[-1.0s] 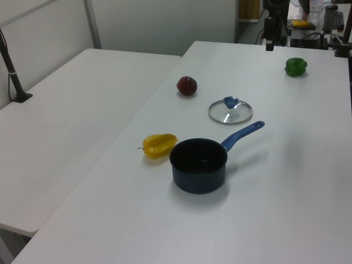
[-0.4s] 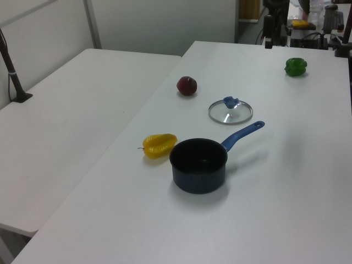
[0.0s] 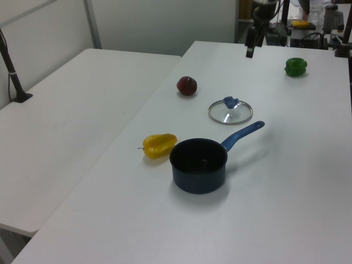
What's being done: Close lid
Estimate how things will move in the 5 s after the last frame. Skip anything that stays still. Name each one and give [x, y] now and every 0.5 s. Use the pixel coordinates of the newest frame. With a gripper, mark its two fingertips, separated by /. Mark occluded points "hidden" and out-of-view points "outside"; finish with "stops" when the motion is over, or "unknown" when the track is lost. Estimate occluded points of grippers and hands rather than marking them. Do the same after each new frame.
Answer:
glass lid with blue knob: [230, 111] [230, 111] [231, 111] [231, 111] [231, 110] [227, 96] [214, 120] [196, 143] [195, 150] [197, 154] [198, 155]
black robot gripper: [249, 57]/[252, 49] [235, 85]/[238, 77] [229, 100]/[233, 92] [228, 105]/[232, 99] [228, 105]/[234, 101] [222, 91]/[229, 86] [211, 115]/[215, 109] [196, 137]/[198, 129] [195, 144]/[197, 135] [197, 148]/[199, 140] [197, 149]/[199, 140]

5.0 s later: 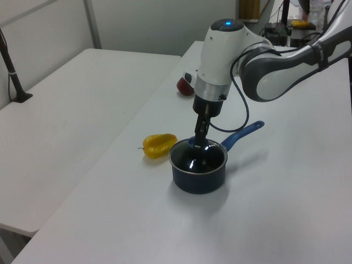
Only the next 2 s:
black robot gripper: [197, 149]/[199, 140] [197, 143]/[200, 131] [203, 104]/[206, 93] [239, 60]/[241, 52] [268, 45]/[269, 37]

